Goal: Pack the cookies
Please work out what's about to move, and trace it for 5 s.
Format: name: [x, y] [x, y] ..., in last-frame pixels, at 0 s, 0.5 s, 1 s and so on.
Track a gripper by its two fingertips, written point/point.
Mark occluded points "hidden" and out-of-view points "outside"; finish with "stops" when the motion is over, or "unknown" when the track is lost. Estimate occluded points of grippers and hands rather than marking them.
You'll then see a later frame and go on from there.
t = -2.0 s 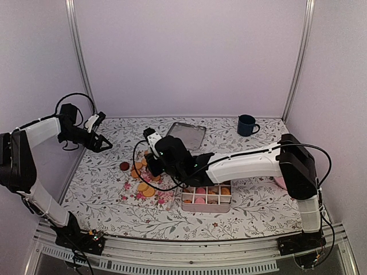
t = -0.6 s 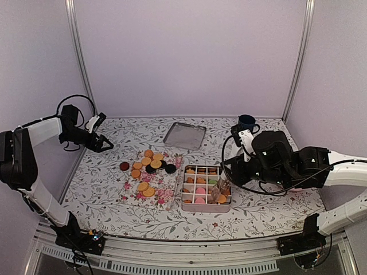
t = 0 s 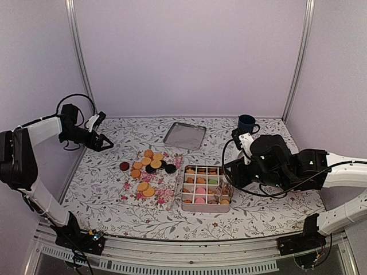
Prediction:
pink tin lid with rabbit picture: [185, 136] [185, 136] [185, 136] [185, 136] [185, 136] [185, 136] [185, 136] [185, 136] [186, 140] [194, 141] [198, 127]
metal tongs: [225, 182] [203, 169] [170, 163] [157, 172] [155, 179] stops
robot's left gripper: [102, 140]/[113, 146] [102, 141]/[112, 146] [102, 143]/[112, 149] [101, 144]/[112, 151] [102, 145]/[112, 151] [101, 145]/[111, 151] [96, 143]/[108, 150] [96, 144]/[108, 151] [97, 144]/[108, 151] [99, 140]/[110, 146] [124, 128]/[132, 131]
robot's right gripper: [223, 167]/[232, 163] [212, 156]/[222, 151] [150, 149]/[158, 146] [156, 148]/[164, 148] [160, 155]/[169, 156] [181, 143]/[193, 146] [198, 141]/[208, 143] [198, 143]/[205, 143] [204, 145]/[206, 145] [216, 147]/[216, 147] [221, 130]/[221, 130]

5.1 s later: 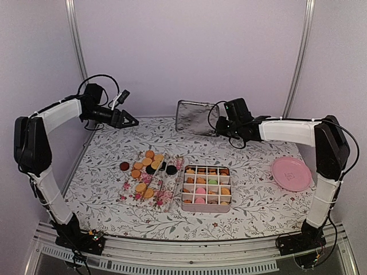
pink tin lid with rabbit picture: [197, 119] [180, 117] [172, 116] [170, 115] [170, 115] [167, 106] [164, 135] [162, 136] [164, 133] [167, 133] [190, 152]
robot's left gripper: [132, 123]/[138, 124] [153, 117]/[153, 111] [155, 116]/[155, 112] [155, 118]/[155, 116] [154, 117]/[154, 117] [151, 99]/[151, 99] [141, 114]/[141, 116] [141, 127]/[141, 129] [143, 132]/[144, 133] [145, 131]/[145, 132] [155, 116]/[151, 143]
robot's right gripper: [220, 127]/[220, 127] [205, 125]/[205, 125] [199, 124]/[199, 124] [197, 123]/[197, 123] [190, 120]/[197, 120] [194, 110]/[210, 114] [213, 107]/[221, 119] [195, 124]/[200, 136] [195, 128]/[197, 140] [188, 136]/[188, 140] [215, 144]/[215, 145]

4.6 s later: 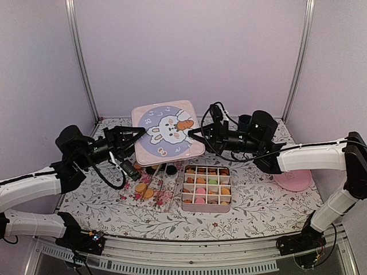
pink tin lid with rabbit picture: [168, 133] [198, 159] [209, 173] [205, 177] [201, 180] [203, 182] [205, 184] [205, 184] [207, 184] stops
robot's left gripper: [145, 130]/[147, 134] [154, 125]/[149, 153] [154, 160]/[150, 181] [167, 173]/[164, 189] [176, 177]/[174, 192] [178, 174]/[177, 189] [177, 170]/[176, 186] [175, 176]/[174, 188] [183, 171]/[183, 183] [187, 169]/[188, 181] [181, 168]/[182, 179]
robot's right gripper: [189, 134]/[189, 136] [221, 157]/[221, 159] [224, 170]/[224, 171] [220, 173]/[220, 176] [222, 178]/[224, 184] [225, 166]/[230, 171] [215, 170]/[222, 173] [222, 170]/[232, 173] [226, 181]/[238, 187] [227, 186]/[235, 191] [228, 185]/[235, 188]

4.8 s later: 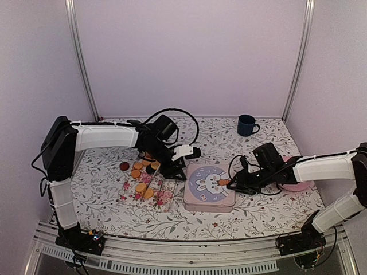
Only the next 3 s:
robot's left gripper: [184, 167]/[184, 179] [182, 167]/[183, 179] [166, 154]/[170, 168] [103, 135]/[115, 140] [88, 149]/[103, 150] [95, 146]/[112, 153] [89, 137]/[108, 142]
robot's right gripper: [228, 187]/[235, 190] [228, 176]/[238, 179] [225, 171]/[234, 173] [229, 135]/[249, 140] [264, 143]/[286, 147] [277, 131]/[298, 137] [287, 143]/[306, 147]

